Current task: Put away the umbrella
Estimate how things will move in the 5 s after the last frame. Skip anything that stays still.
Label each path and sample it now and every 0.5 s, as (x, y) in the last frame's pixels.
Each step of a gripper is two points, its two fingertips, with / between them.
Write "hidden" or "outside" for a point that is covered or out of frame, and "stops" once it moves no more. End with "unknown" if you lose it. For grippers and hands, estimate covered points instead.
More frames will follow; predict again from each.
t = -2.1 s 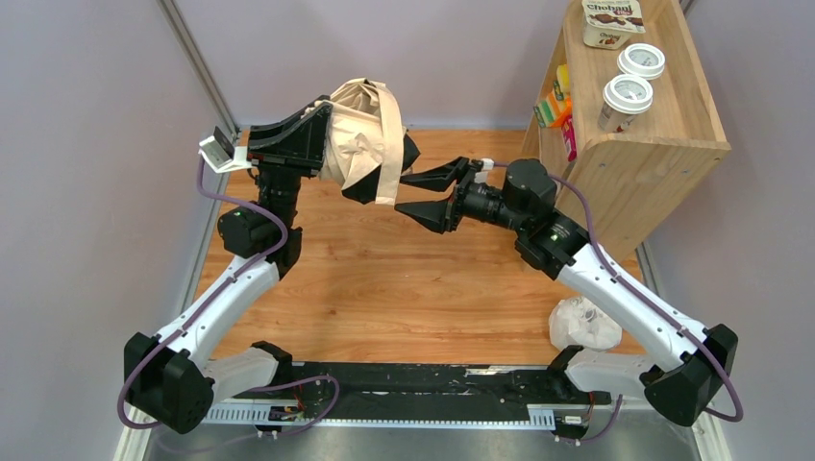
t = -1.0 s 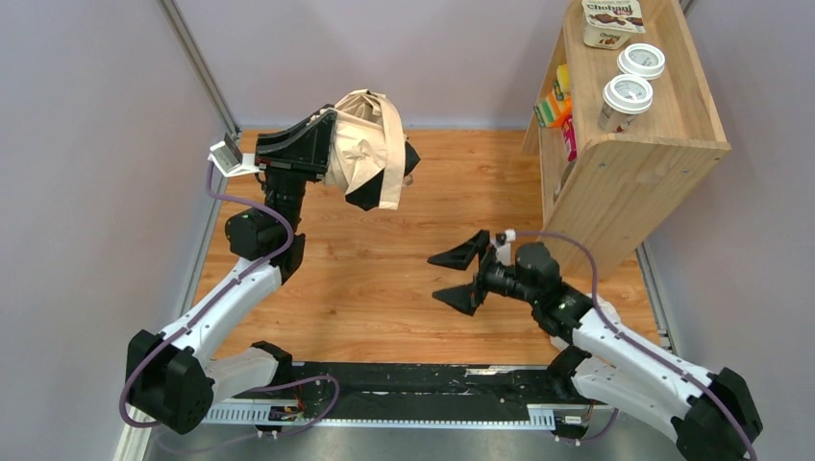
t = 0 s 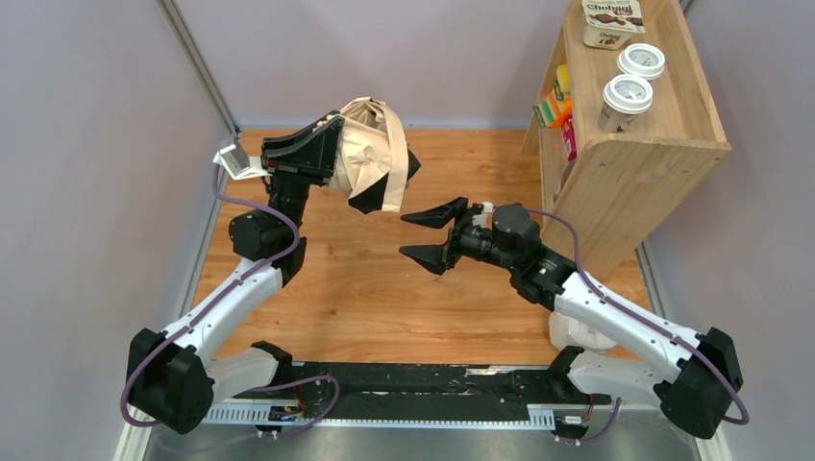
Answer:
beige and black folded umbrella: (372, 154) (370, 152) (367, 150) (365, 149) (364, 149) (363, 149) (373, 163) (388, 200) (386, 242) (382, 281) (372, 293)
robot's left gripper: (337, 112)/(340, 116) (339, 112)/(342, 117) (327, 105)/(328, 109) (322, 106)/(322, 108) (322, 106)/(321, 107) (326, 105)/(325, 106) (342, 113)/(337, 111) (367, 164)/(362, 157) (376, 211)/(374, 202) (381, 255)/(385, 248) (378, 261)/(384, 256)
robot's right gripper: (402, 218)/(400, 248) (400, 199)/(397, 227) (435, 196)/(434, 230) (410, 184)/(415, 180) (391, 191)/(394, 187) (364, 202)/(365, 202) (348, 245)/(348, 245) (403, 224)/(403, 224) (426, 207)/(426, 207) (403, 261)/(403, 261) (392, 276)/(392, 276)

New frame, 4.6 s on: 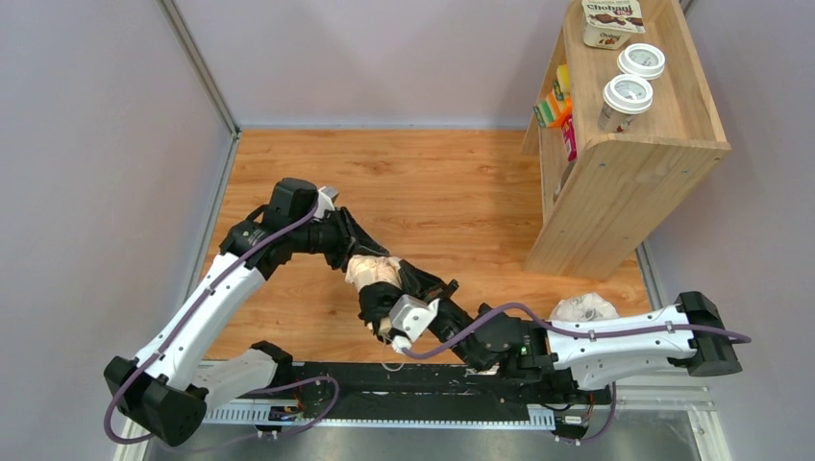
beige and black folded umbrella: (379, 292) (369, 293) (364, 297) (360, 303) (352, 307) (343, 307) (346, 311) (345, 315) (337, 320) (335, 320) (352, 290)
robot's left gripper: (382, 260)/(387, 253) (378, 258)/(384, 253) (370, 248)/(376, 244) (366, 256)/(373, 252) (363, 263)/(370, 261) (359, 259)/(367, 258) (358, 259)/(367, 259) (370, 269)/(379, 270) (372, 277)/(382, 280) (370, 277)/(380, 280) (384, 234)/(392, 235)
robot's right gripper: (399, 264)/(399, 264) (393, 282)/(393, 282) (383, 288)/(384, 287) (386, 294)/(386, 294) (371, 306)/(371, 306) (357, 299)/(357, 299) (353, 298)/(353, 298) (359, 313)/(359, 313) (347, 318)/(346, 318) (340, 313)/(339, 312) (345, 269)/(343, 259)

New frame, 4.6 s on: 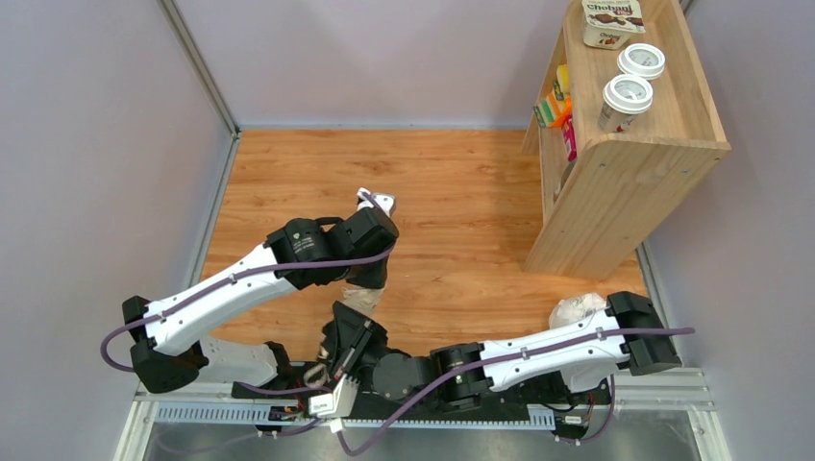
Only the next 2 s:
beige and black folded umbrella: (346, 326) (354, 277) (362, 227) (364, 213) (364, 208)
robot's left gripper: (376, 274)/(385, 276) (366, 214)/(374, 213) (361, 182)/(365, 178) (366, 175)/(379, 164) (297, 155)/(320, 146)
robot's right gripper: (336, 304)/(335, 303) (364, 264)/(365, 241) (453, 228)/(484, 205) (455, 263)/(484, 243) (462, 253)/(502, 241)

